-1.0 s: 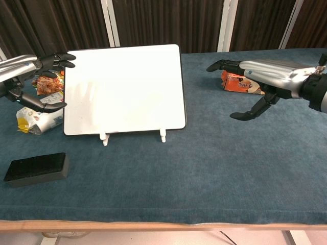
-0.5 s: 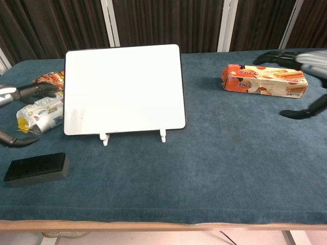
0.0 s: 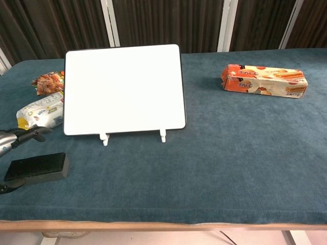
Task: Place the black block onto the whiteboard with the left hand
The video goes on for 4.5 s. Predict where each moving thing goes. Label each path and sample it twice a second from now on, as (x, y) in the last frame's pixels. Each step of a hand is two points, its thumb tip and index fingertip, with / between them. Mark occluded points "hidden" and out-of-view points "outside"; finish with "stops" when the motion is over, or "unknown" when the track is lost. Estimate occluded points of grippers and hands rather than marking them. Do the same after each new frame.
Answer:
black block: (37, 169) (36, 170) (41, 157) (61, 103) (88, 76) (97, 75) (98, 80) (99, 87) stops
left robot hand: (26, 181)/(53, 131) (36, 184)/(55, 154) (41, 171)/(55, 141) (64, 117)/(70, 86) (90, 90)/(93, 61) (99, 88)/(103, 61) (100, 92)/(104, 66) (104, 101)/(108, 68) (102, 100)/(108, 54) (11, 128)/(27, 65)

